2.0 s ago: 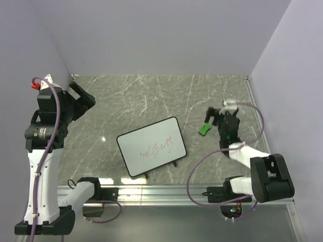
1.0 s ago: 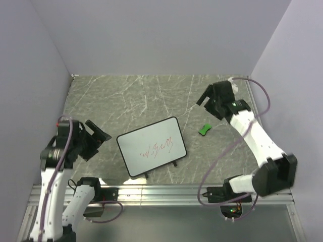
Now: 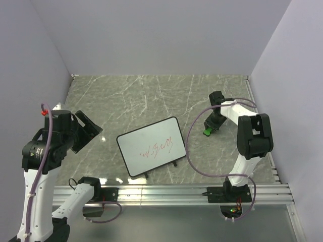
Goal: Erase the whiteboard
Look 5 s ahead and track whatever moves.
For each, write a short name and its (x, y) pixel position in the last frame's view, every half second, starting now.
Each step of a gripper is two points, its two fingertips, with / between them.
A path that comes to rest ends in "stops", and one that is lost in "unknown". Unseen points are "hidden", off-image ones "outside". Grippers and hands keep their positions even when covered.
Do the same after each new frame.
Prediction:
green bone-shaped eraser: (209, 130) (209, 131) (206, 135) (207, 142) (207, 147) (205, 146) (191, 144) (171, 139) (166, 139) (174, 147) (161, 130)
robot's left gripper: (89, 140)/(101, 128) (100, 121)/(112, 113) (137, 103)/(144, 101) (150, 112)/(155, 112) (153, 118)/(158, 119) (158, 126)/(159, 126) (158, 128)/(159, 128) (155, 130)/(155, 130) (153, 131)/(153, 131) stops
robot's right gripper: (207, 130)/(211, 132) (207, 131)/(210, 133) (201, 135)/(204, 137) (206, 144)/(210, 146) (206, 147)/(209, 149) (206, 146)/(209, 148) (191, 144)/(194, 145) (166, 138)/(169, 138) (166, 140)/(169, 140) (174, 150)/(178, 151) (158, 129)/(161, 130)

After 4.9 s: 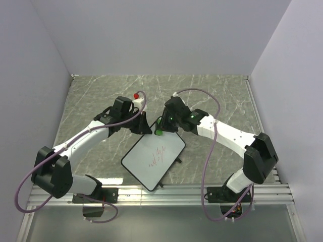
green bone-shaped eraser: (159, 127) (169, 148) (159, 151) (168, 156) (151, 157) (161, 164) (153, 167) (148, 168) (140, 167) (136, 168) (144, 165)
robot's left gripper: (151, 132)/(151, 132) (149, 133)/(150, 133) (147, 133)/(148, 133) (148, 133)/(148, 133) (147, 133)/(147, 134) (146, 134)/(146, 134) stops
robot's right gripper: (158, 128)/(161, 129) (167, 150)/(170, 150) (156, 152)/(159, 152) (170, 158)/(173, 158) (144, 157)/(148, 156) (160, 164)/(164, 164) (151, 167)/(154, 166) (146, 169)/(150, 168) (140, 169)/(143, 167) (137, 169)/(140, 167) (145, 167)/(148, 166)

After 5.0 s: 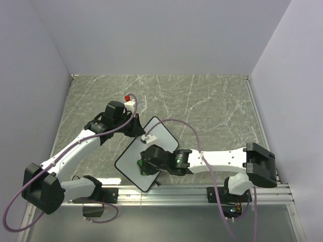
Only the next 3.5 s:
green bone-shaped eraser: (142, 167) (170, 139) (188, 131) (186, 132) stops
robot's left gripper: (144, 133)/(145, 133) (144, 132)/(145, 132) (144, 131)/(145, 132) (137, 128)/(145, 129) (125, 115)/(142, 116) (105, 114)/(123, 111) (91, 108)/(111, 105) (92, 102)/(112, 98)
robot's right gripper: (143, 168)/(146, 166) (170, 140)/(173, 140) (191, 131)/(194, 132) (187, 136)/(202, 140) (190, 127)/(205, 132) (196, 115)/(211, 118) (203, 116)/(219, 120) (202, 121)/(219, 122)

